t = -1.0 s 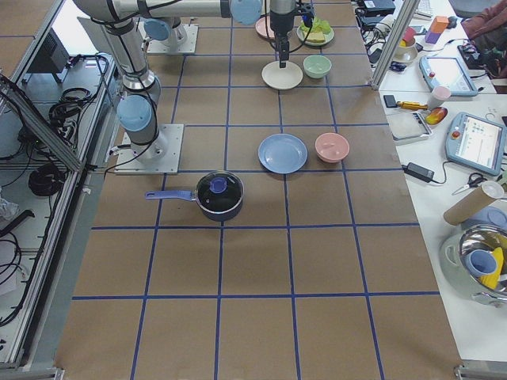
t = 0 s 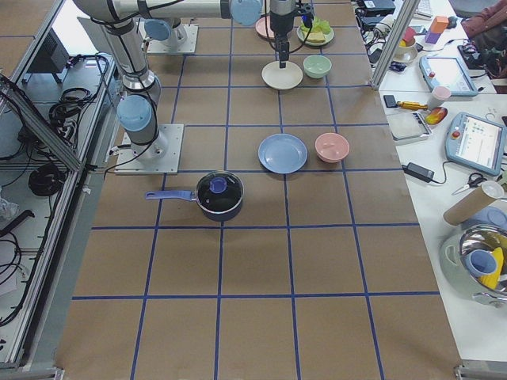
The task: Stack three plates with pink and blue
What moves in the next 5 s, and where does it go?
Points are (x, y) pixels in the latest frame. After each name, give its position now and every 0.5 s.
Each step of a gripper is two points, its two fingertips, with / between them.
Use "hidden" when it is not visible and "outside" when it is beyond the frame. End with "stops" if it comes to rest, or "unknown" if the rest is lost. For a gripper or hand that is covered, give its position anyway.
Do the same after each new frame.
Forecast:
pink plate: (273, 27) (273, 27) (273, 27) (273, 27) (273, 27) (273, 27) (273, 27) (274, 27) (276, 29) (280, 34) (283, 40)
left gripper: outside outside outside outside outside (268, 36)/(268, 32) (270, 39)/(270, 35) (272, 39)/(272, 36) (275, 38)/(275, 37) (278, 44)/(278, 43) (282, 50)/(282, 49)
right gripper: (283, 68)/(283, 63) (283, 71)/(283, 66) (282, 78)/(282, 73) (282, 84)/(282, 80) (283, 100)/(283, 95) (284, 130)/(284, 124) (288, 160)/(288, 155) (289, 176)/(289, 169) (287, 178)/(287, 172) (287, 176)/(287, 171) (287, 174)/(287, 170)

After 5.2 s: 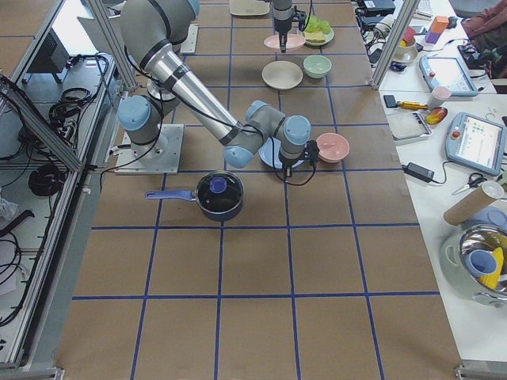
blue plate: (283, 151) (288, 143) (294, 135) (296, 123) (294, 106) (292, 89) (291, 78) (288, 75) (286, 72) (283, 72) (282, 72)
pink plate: (284, 42) (283, 54) (283, 66) (282, 72) stops
left gripper: (283, 52)/(283, 51) (282, 65)/(282, 62) (281, 77)/(281, 74) (280, 83)/(280, 80) outside outside outside outside outside outside outside
right gripper: (287, 173)/(287, 170) (292, 165)/(292, 162) (297, 158)/(297, 154) (298, 144)/(298, 141) (295, 126)/(295, 123) (292, 107)/(292, 104) (289, 94)/(289, 91) (286, 89)/(286, 86) (284, 84)/(284, 81) (293, 89)/(293, 85) (293, 82)/(293, 78)

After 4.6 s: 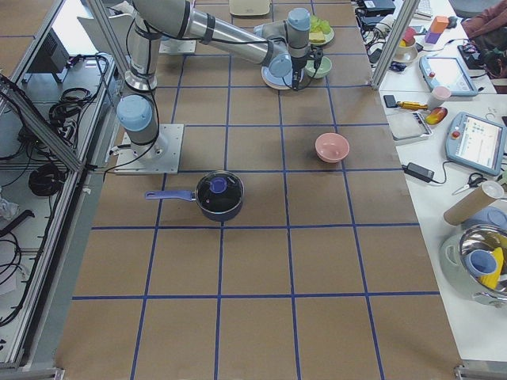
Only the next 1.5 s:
right gripper: (295, 90)/(295, 85) (292, 80)/(292, 75) (289, 70)/(289, 65) (288, 65)/(288, 60)

